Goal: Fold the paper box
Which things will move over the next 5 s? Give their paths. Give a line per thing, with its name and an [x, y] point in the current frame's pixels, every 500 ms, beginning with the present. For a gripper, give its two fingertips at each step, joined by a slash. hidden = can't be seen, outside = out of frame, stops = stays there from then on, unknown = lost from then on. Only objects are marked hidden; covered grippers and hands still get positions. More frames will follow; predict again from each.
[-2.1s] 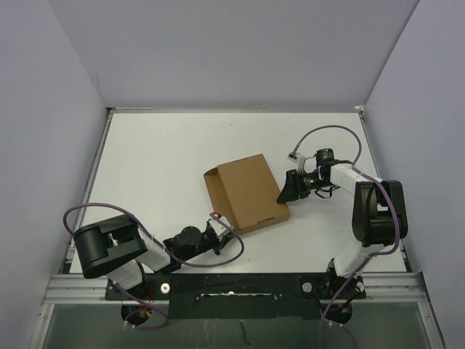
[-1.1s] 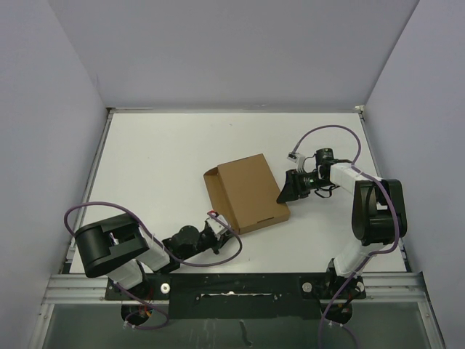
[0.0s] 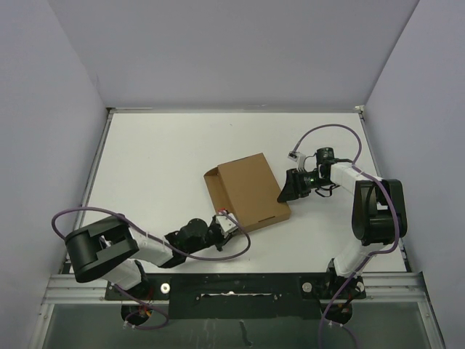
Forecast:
robot's left gripper: [238, 229]/[239, 231] [240, 229]/[240, 230] [236, 225]/[240, 231] [211, 211]/[228, 221] [199, 215]/[215, 208] [208, 208]/[222, 200] [216, 203]/[229, 194] [221, 203]/[234, 194] [225, 199]/[234, 193] [222, 199]/[231, 194] [213, 203]/[228, 195]

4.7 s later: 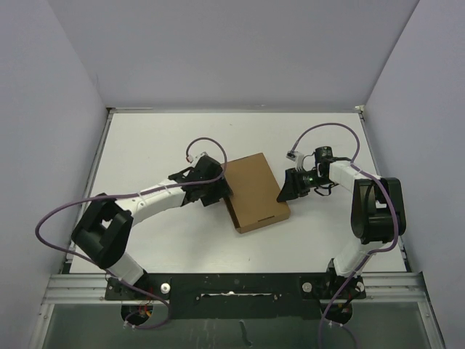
robot's left gripper: [218, 199]/[231, 193] [211, 213]/[227, 206] [226, 223]/[240, 217] [235, 226]/[243, 221] [239, 224]/[243, 222] [222, 208]/[237, 201] [200, 175]/[214, 167] [210, 175]/[222, 168] [217, 173]/[222, 170] [218, 170]/[221, 169] [213, 173]/[221, 170]

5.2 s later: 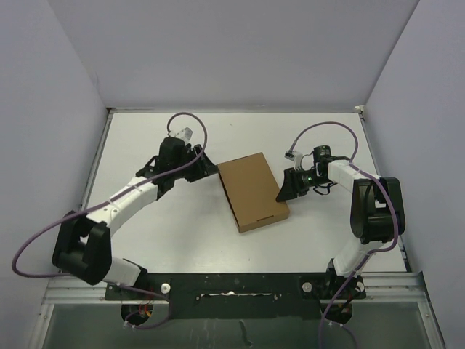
robot's left gripper: [210, 173]/[218, 170] [216, 201]/[224, 196] [221, 198]/[229, 194] [222, 196]/[229, 192] [227, 191]/[233, 188] [228, 191]/[232, 189] [207, 181]/[224, 180] [197, 204]/[216, 201] [201, 209]/[218, 204] [209, 208]/[225, 201] [217, 203]/[230, 196]
robot's right gripper: [277, 200]/[281, 198] [277, 200]/[281, 198] [277, 199]/[282, 197] [277, 199]/[281, 197] [277, 199]/[281, 197] [277, 199]/[282, 197] [279, 198]/[286, 195] [283, 189]/[289, 186] [279, 187]/[283, 186] [278, 190]/[280, 191] [283, 190]/[284, 191]

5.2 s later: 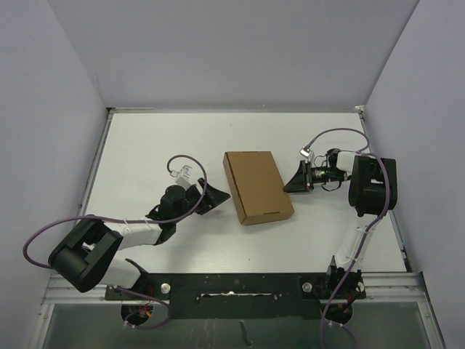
brown cardboard box: [258, 188] [266, 182] [274, 179] [281, 175] [281, 175] [278, 175] [274, 176] [273, 176] [275, 177] [281, 181] [283, 189]
robot's left gripper: [219, 200]/[229, 195] [224, 195]/[231, 192] [237, 183]/[244, 180] [245, 181]/[252, 179] [249, 185]/[257, 183] [256, 179]/[264, 179] [256, 178]/[265, 178] [257, 175]/[266, 176] [266, 167]/[275, 169] [285, 170]/[294, 172] [269, 180]/[279, 183]
robot's right gripper: [284, 190]/[285, 191] [288, 192]/[290, 193] [290, 194]/[292, 195] [294, 188]/[296, 188] [292, 187]/[293, 187] [287, 187]/[287, 187] [276, 192]/[277, 192] [286, 187]/[286, 188] [292, 185]/[293, 185] [314, 177]/[314, 177] [320, 177]/[321, 177]

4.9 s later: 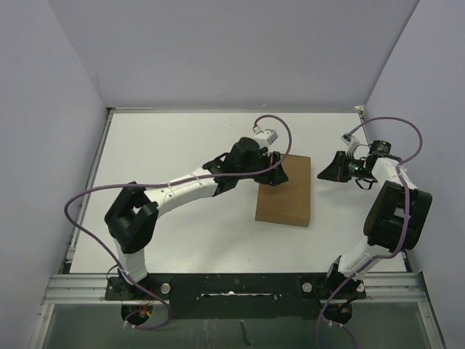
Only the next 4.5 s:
brown cardboard box: [283, 189] [283, 189] [281, 189] [273, 188] [266, 187] stops
robot's left gripper: [276, 175]/[287, 178] [239, 188]/[252, 189] [248, 186]/[260, 187] [245, 182]/[256, 182] [225, 173]/[242, 174] [192, 166]/[213, 168] [178, 154]/[200, 156] [175, 157]/[197, 161] stops
robot's right gripper: [318, 176]/[319, 176] [317, 186]/[318, 186] [310, 193]/[311, 194] [297, 195]/[297, 195] [305, 186]/[306, 186] [318, 165]/[322, 162] [326, 138]/[349, 116] [331, 126]/[357, 109] [336, 122]/[365, 110] [337, 121]/[367, 109]

